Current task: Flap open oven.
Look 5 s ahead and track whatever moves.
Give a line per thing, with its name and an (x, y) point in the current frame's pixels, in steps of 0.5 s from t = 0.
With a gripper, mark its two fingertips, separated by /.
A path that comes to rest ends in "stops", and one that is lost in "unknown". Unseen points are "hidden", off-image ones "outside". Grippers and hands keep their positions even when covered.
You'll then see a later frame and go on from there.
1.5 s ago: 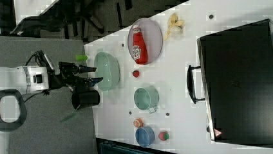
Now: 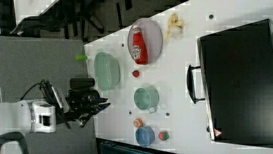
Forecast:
oven door with black handle: (200, 84) (200, 84) (200, 84) (200, 84) (200, 84) (198, 84) (196, 84) (193, 83) stops
black robot gripper: (107, 100)/(110, 104) (132, 94)/(135, 98) (157, 89)/(159, 92) (178, 87)/(179, 90) (199, 85)/(198, 87) (197, 84)/(196, 86) (190, 83)/(189, 85) (183, 82)/(183, 84) (172, 79)/(173, 81) (161, 76)/(162, 78) (149, 72)/(151, 75)

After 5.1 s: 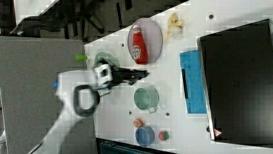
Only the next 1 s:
black robot gripper: (146, 71)/(149, 74) (115, 80)/(118, 83) (96, 86)/(99, 88)

